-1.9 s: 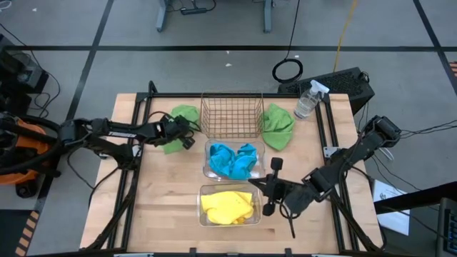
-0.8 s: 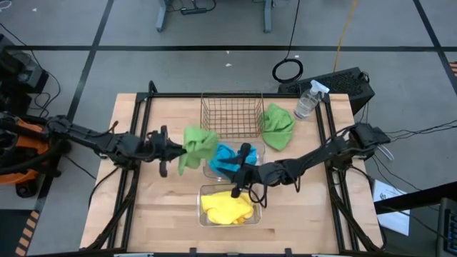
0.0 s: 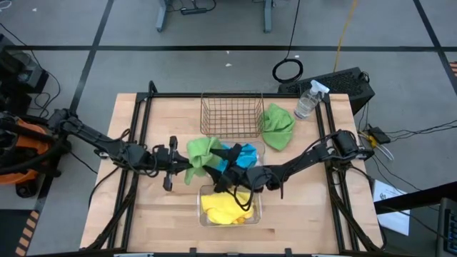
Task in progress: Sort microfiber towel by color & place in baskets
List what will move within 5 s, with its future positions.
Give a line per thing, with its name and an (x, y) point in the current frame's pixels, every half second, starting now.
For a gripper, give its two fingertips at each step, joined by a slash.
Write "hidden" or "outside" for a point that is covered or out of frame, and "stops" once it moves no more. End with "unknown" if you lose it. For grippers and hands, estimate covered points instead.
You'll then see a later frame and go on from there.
green microfiber towel: (203, 156) (201, 163) (202, 167) (206, 163) (212, 168) (209, 178) (211, 179) (212, 176) (216, 168) stops
robot's left gripper: (197, 164)/(197, 165) (197, 167)/(196, 168) (201, 171)/(201, 172) (200, 165)/(200, 174) (198, 164)/(198, 176) (199, 181)/(197, 194) (209, 174)/(207, 195) (214, 169)/(214, 188) (214, 170)/(214, 176) stops
robot's right gripper: (204, 164)/(210, 150) (199, 172)/(203, 154) (199, 174)/(200, 167) (205, 167)/(205, 165) (218, 169)/(218, 168) (210, 184)/(209, 183) (210, 184)/(210, 183) (208, 180)/(208, 178) (216, 183)/(216, 169) (231, 179)/(232, 162) (225, 185)/(227, 162)

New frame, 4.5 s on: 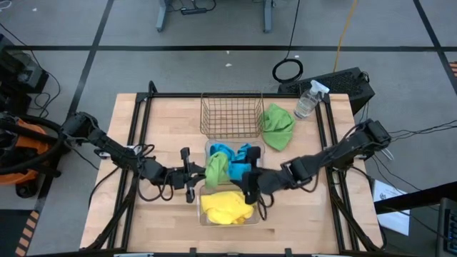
green microfiber towel: (216, 169) (216, 169) (216, 169) (216, 169) (220, 157) (233, 121) (240, 112) (244, 115) (241, 122) stops
robot's left gripper: (213, 173)/(213, 174) (216, 172)/(216, 174) (216, 171)/(216, 173) (215, 165)/(216, 171) (210, 157)/(213, 173) (207, 149)/(212, 165) (207, 140)/(214, 156) stops
robot's right gripper: (231, 179)/(232, 162) (225, 185)/(227, 162) (218, 182)/(218, 161) (219, 173)/(219, 164) (223, 159)/(224, 159) (238, 122)/(238, 121) (244, 108)/(245, 108) (247, 115)/(249, 112) (250, 118)/(256, 110) (267, 135)/(272, 126) (272, 139)/(278, 129)

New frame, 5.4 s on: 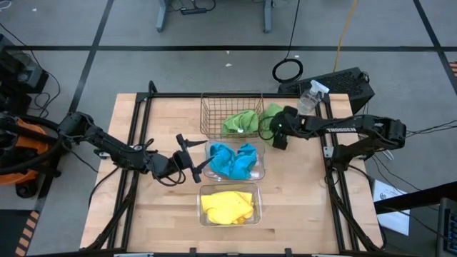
green microfiber towel: (276, 126) (276, 126) (276, 127) (270, 140) (264, 153) (259, 162) (256, 167) (253, 172) (249, 167) (246, 160) (243, 161)
robot's left gripper: (208, 142)/(214, 157) (208, 142)/(214, 158) (208, 142)/(214, 158) (212, 149)/(216, 166) (215, 153)/(218, 171) (223, 159)/(224, 180) (244, 165)/(247, 189) (249, 173)/(249, 189) (244, 174)/(244, 177) (241, 161)/(241, 162) (242, 165)/(242, 167)
robot's right gripper: (274, 133)/(278, 120) (272, 135)/(275, 124) (275, 135)/(275, 134) (271, 154)/(271, 154) (265, 162)/(265, 162) (256, 173)/(256, 173) (248, 182)/(248, 181) (248, 181)/(248, 181) (255, 180)/(257, 174) (254, 206)/(255, 192) (236, 178)/(243, 165)

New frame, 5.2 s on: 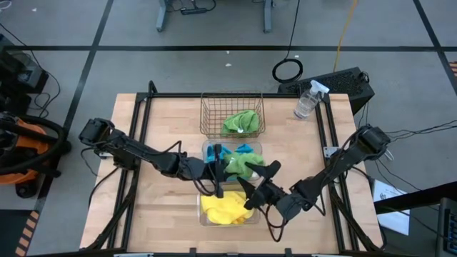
green microfiber towel: (242, 163) (238, 172) (236, 172) (238, 173) (236, 131) (233, 99) (230, 103) (228, 108) (226, 112) (226, 114) (226, 117)
robot's left gripper: (241, 168)/(241, 170) (240, 175)/(240, 177) (239, 175)/(239, 178) (233, 165)/(233, 181) (212, 146)/(216, 163) (214, 145)/(219, 162) (216, 145)/(221, 162) stops
robot's right gripper: (238, 176)/(245, 163) (236, 180)/(242, 166) (237, 174)/(238, 172) (242, 171)/(242, 170) (239, 138)/(240, 137) (234, 105)/(235, 104) (230, 113)/(230, 112) (227, 117)/(229, 114) (227, 120)/(233, 113) (229, 119)/(236, 109) (230, 121)/(237, 110)

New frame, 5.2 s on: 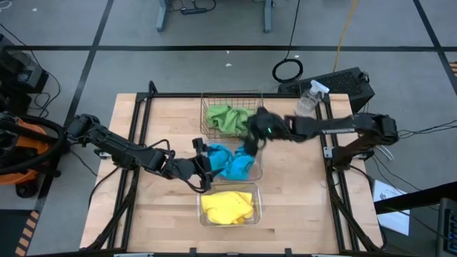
robot's left gripper: (221, 150)/(224, 167) (228, 169)/(228, 172) (216, 176)/(216, 176) (201, 167)/(201, 168) (195, 167)/(195, 167) (194, 166)/(194, 166) (191, 159)/(191, 160) (192, 153)/(192, 153) stops
robot's right gripper: (236, 135)/(241, 124) (264, 169)/(264, 168) (279, 176)/(279, 176) (285, 180)/(285, 180) (283, 175)/(283, 175) (285, 176)/(285, 176) (293, 174)/(293, 174) (291, 167)/(291, 167) (288, 160)/(288, 160) (287, 156)/(287, 156) (286, 154)/(286, 154)

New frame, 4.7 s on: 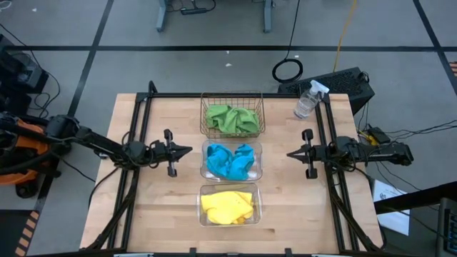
robot's left gripper: (192, 149)/(192, 150) (188, 153)/(188, 153) (186, 153)/(186, 153) (184, 153)/(184, 153) (179, 157)/(179, 157) stops

